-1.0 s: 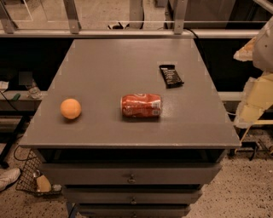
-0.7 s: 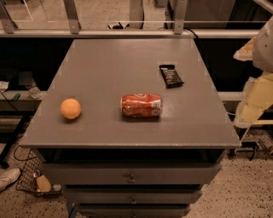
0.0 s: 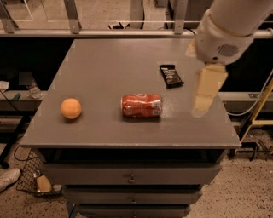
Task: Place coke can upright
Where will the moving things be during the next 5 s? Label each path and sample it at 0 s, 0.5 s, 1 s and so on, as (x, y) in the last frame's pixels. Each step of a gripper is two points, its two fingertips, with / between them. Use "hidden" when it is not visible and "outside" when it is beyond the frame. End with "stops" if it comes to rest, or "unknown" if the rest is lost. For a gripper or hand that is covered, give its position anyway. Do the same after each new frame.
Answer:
red coke can: (141, 106) (141, 106) (141, 106) (141, 106) (141, 106) (141, 105) (142, 103) (142, 101) (145, 95) (147, 93) (149, 90)
robot gripper: (197, 115)/(187, 53) (177, 118)/(171, 60) (157, 122)/(155, 68) (143, 125)/(143, 74) (140, 126)/(141, 78) (139, 124)/(140, 82) (139, 120)/(141, 88) (140, 115)/(141, 94) (142, 109)/(145, 90) (143, 105)/(146, 87) (144, 101)/(148, 83)

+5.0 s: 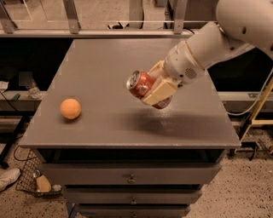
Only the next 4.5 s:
red coke can: (149, 90) (151, 92) (154, 93) (156, 94) (156, 95) (155, 95) (154, 95) stops
robot gripper: (144, 101)/(148, 83) (145, 102)/(149, 85) (148, 102)/(151, 87) (149, 102)/(152, 87) (148, 102)/(152, 88) (147, 103)/(151, 88) (146, 102)/(150, 88) (146, 107)/(151, 84) (150, 118)/(155, 77) (167, 113)/(175, 71)

